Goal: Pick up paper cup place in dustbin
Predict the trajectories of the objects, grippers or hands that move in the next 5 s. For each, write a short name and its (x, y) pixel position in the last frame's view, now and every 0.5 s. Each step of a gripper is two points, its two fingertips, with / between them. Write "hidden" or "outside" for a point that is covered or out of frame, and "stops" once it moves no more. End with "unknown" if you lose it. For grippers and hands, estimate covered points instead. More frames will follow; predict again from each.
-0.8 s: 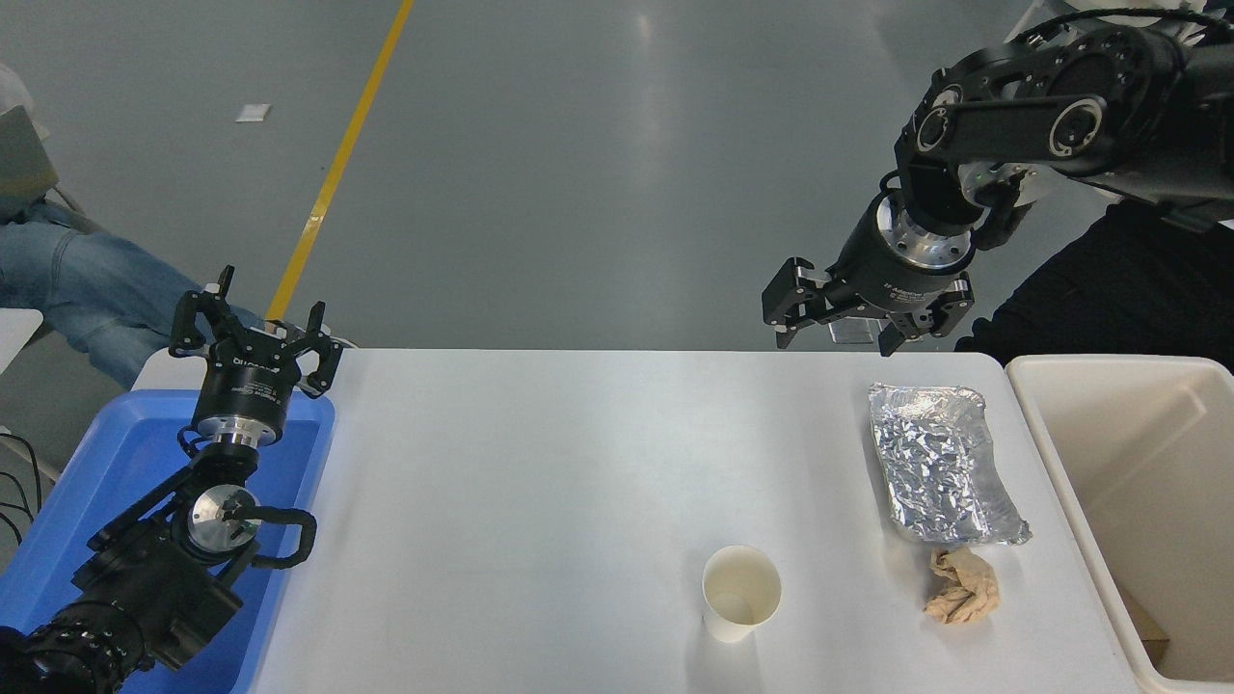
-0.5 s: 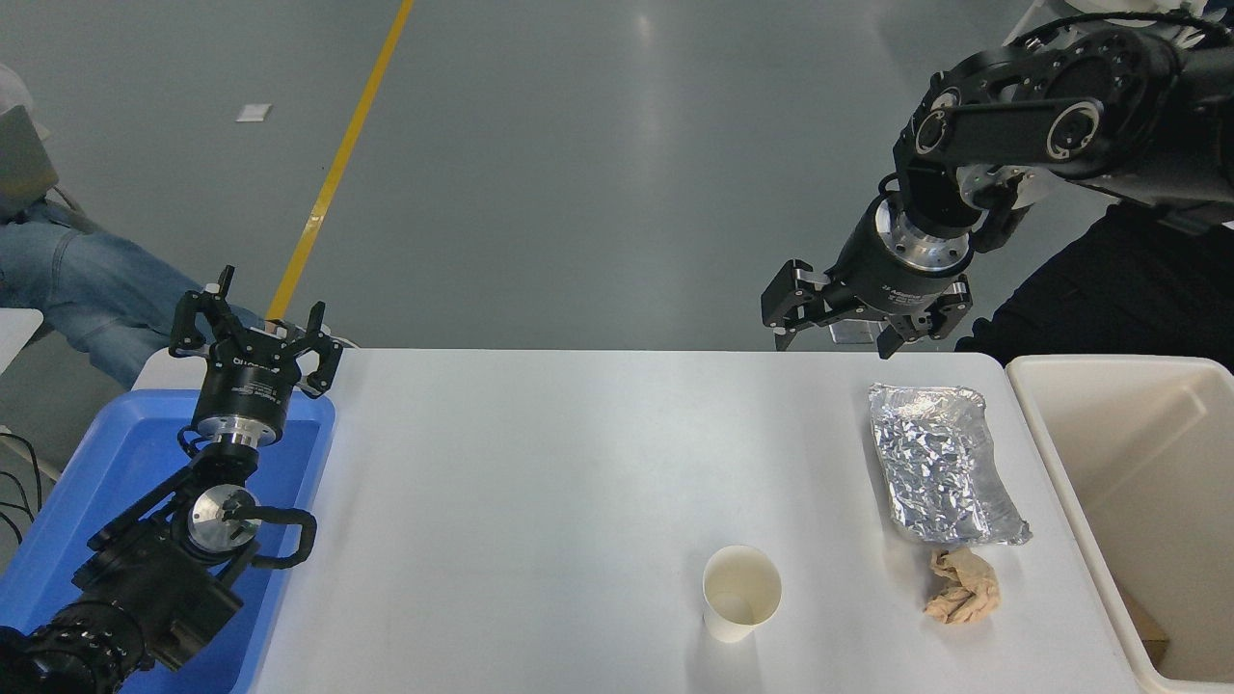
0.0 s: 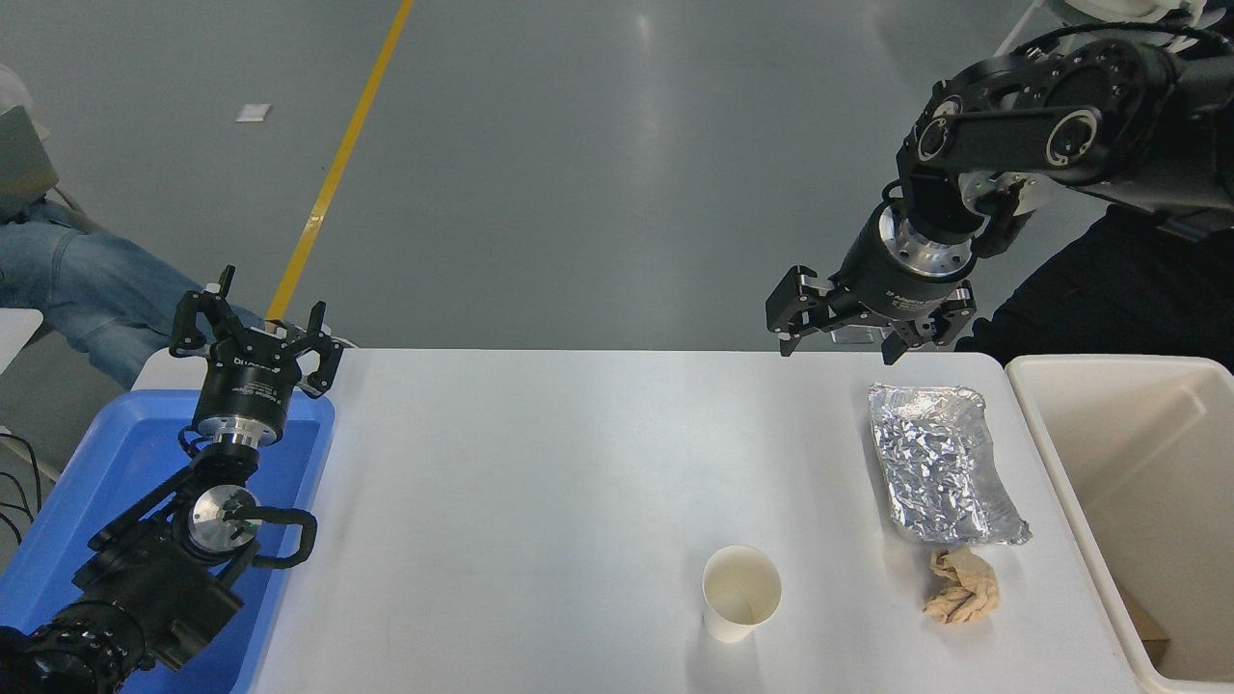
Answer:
white paper cup: (740, 592) (740, 592) (740, 592) (740, 592) (740, 592) (740, 592) (740, 592) (740, 592) (744, 595) (756, 571) (755, 429)
robot's right gripper: (795, 349)/(889, 356) (810, 331)/(903, 346) (830, 307)/(923, 327) (829, 311)/(922, 332) (824, 317)/(917, 337) (823, 397)/(919, 410) (797, 518)/(890, 523) (756, 577)/(843, 583) (785, 604)/(787, 604) (793, 584)/(793, 584) (788, 426)/(788, 426)

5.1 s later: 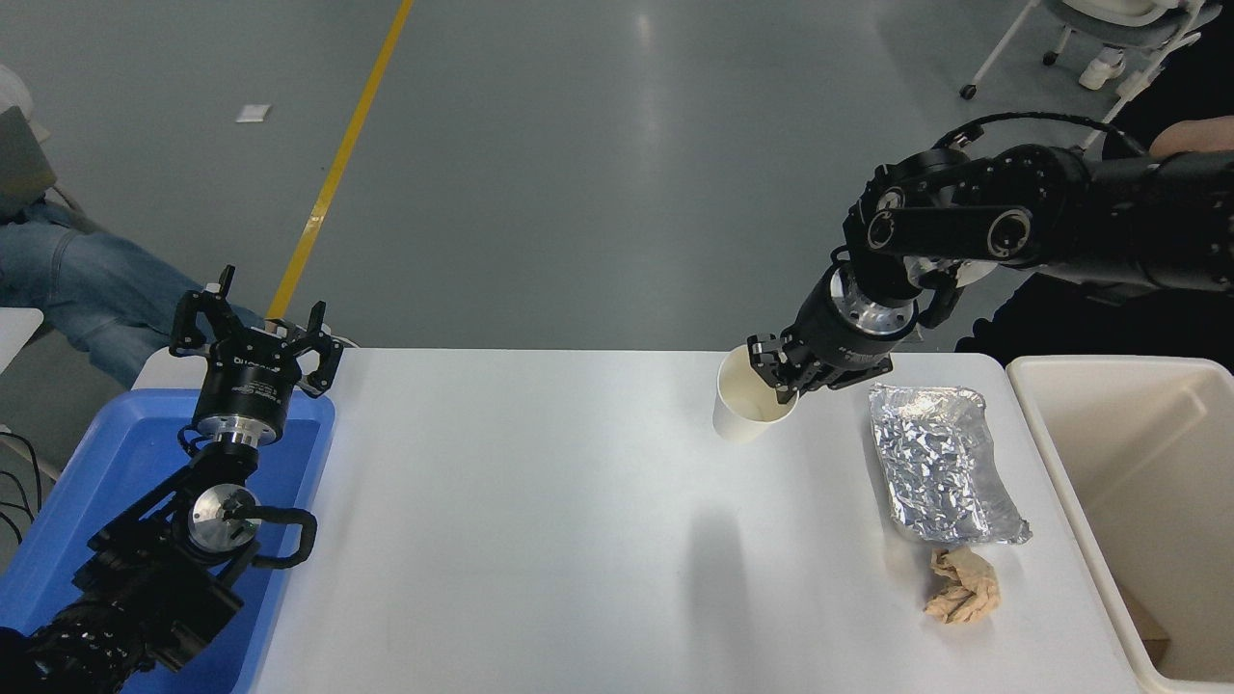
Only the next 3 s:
white paper cup: (754, 393) (790, 260) (909, 187) (1134, 220) hidden (1194, 584) hidden
robot's right gripper: (791, 391)/(791, 391) (826, 270)/(826, 270) (940, 206)/(940, 206) (1153, 241)/(1153, 241) outside outside (1179, 407)/outside

